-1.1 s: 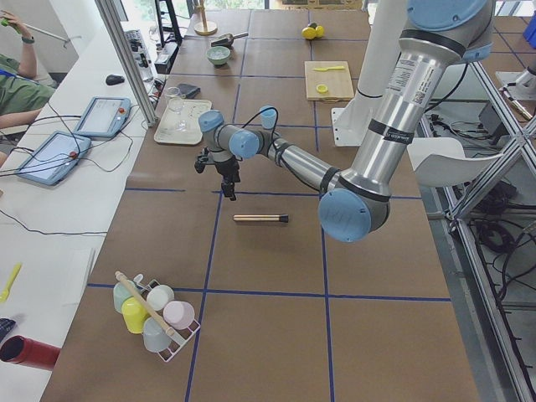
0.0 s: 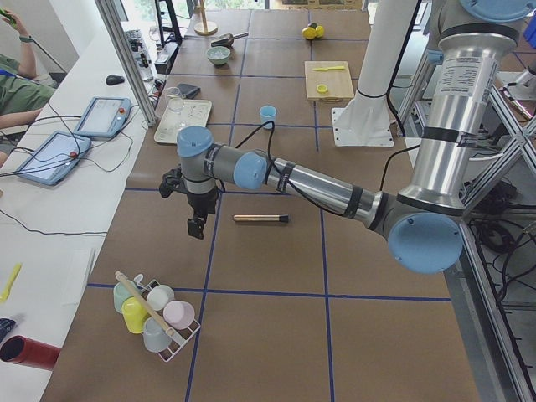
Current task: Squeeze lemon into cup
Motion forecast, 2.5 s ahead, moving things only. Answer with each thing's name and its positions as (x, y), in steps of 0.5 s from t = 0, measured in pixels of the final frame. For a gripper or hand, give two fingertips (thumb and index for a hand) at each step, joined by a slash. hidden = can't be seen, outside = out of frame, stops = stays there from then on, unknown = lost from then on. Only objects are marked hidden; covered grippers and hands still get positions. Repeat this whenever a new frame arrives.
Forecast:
person's hand: (8, 18)/(4, 11) (12, 19)/(9, 12) (16, 20)/(14, 13) (17, 21)/(15, 14) (14, 20)/(11, 14) (12, 20)/(8, 14)
robot's left gripper: (200, 238)/(212, 215) (212, 283)/(223, 255) (219, 300)/(227, 269) (224, 304)/(231, 273) stops

